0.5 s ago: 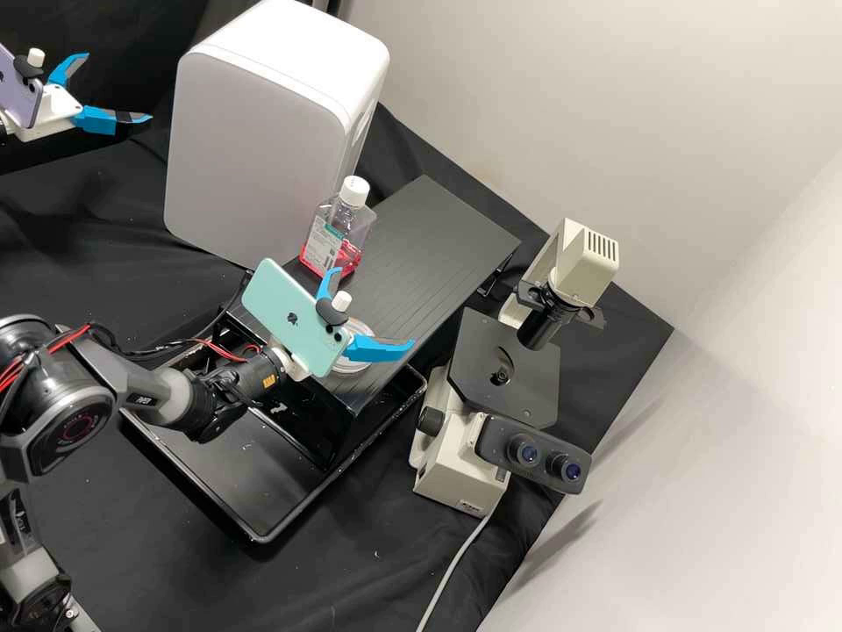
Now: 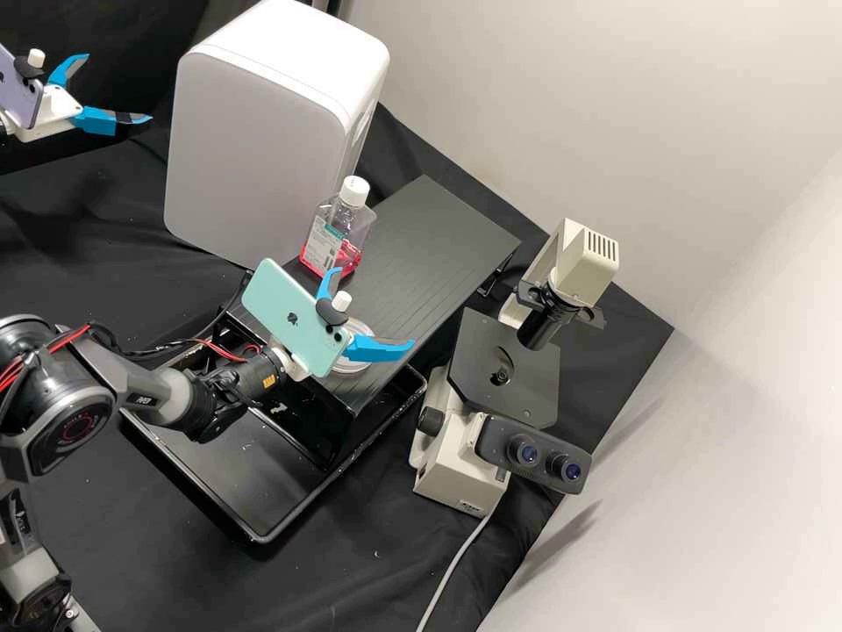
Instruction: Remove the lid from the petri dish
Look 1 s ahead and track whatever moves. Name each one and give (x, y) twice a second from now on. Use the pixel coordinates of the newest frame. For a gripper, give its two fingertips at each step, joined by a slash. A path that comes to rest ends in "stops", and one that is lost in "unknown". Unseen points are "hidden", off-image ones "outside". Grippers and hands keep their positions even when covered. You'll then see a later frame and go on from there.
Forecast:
robot's left gripper: (142, 120)/(81, 63) (167, 160)/(118, 99) (166, 247)/(137, 180)

